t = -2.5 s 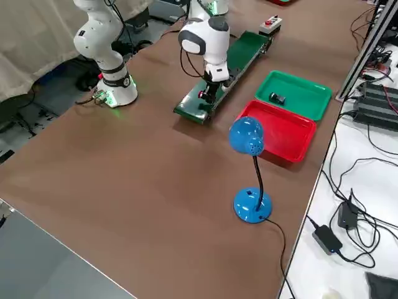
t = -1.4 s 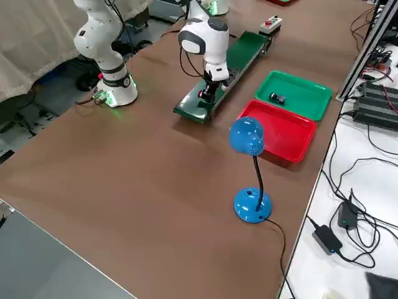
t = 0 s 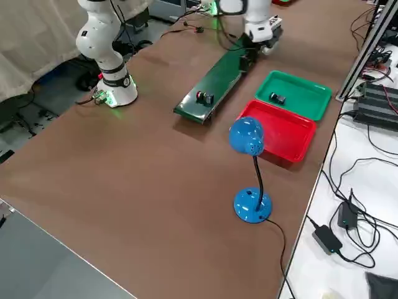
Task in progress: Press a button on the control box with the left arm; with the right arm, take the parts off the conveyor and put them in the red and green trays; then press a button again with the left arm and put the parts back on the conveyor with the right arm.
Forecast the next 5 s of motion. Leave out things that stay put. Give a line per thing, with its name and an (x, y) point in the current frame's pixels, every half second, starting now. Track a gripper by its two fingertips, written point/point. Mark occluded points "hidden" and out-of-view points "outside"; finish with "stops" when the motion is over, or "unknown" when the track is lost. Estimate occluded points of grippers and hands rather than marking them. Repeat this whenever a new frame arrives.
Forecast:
robot's right gripper: (244, 75)/(253, 63) (272, 83)/(284, 72) (278, 90)/(290, 78) (276, 97)/(288, 86) (273, 100)/(283, 88) (273, 100)/(283, 88) (276, 99)/(286, 89) (277, 100)/(285, 91) (277, 100)/(284, 92) stops

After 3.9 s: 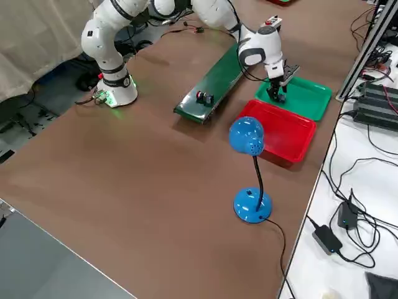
black push-button switch with green cap: (277, 98) (278, 98) (279, 97) (278, 91) (275, 76) (266, 56) (257, 46) (249, 44) (246, 49) (244, 52) (243, 53)
robot's right gripper: (277, 100)/(284, 92) (277, 100)/(284, 93) (280, 99)/(284, 94) (280, 99)/(285, 94) (274, 81)/(279, 77) (265, 54)/(269, 50) (254, 50)/(258, 47) (247, 47)/(251, 44) (244, 52)/(247, 49) (243, 54)/(247, 51) (246, 54)/(254, 46)

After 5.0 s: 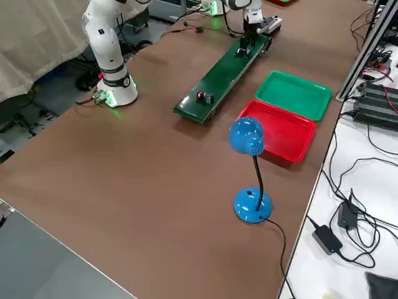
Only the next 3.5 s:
robot's right gripper: (246, 54)/(254, 46) (266, 50)/(275, 42) (272, 49)/(282, 39) (263, 47)/(274, 36) (245, 43)/(259, 30) (233, 37)/(249, 22) (229, 35)/(245, 22) (228, 34)/(244, 21)

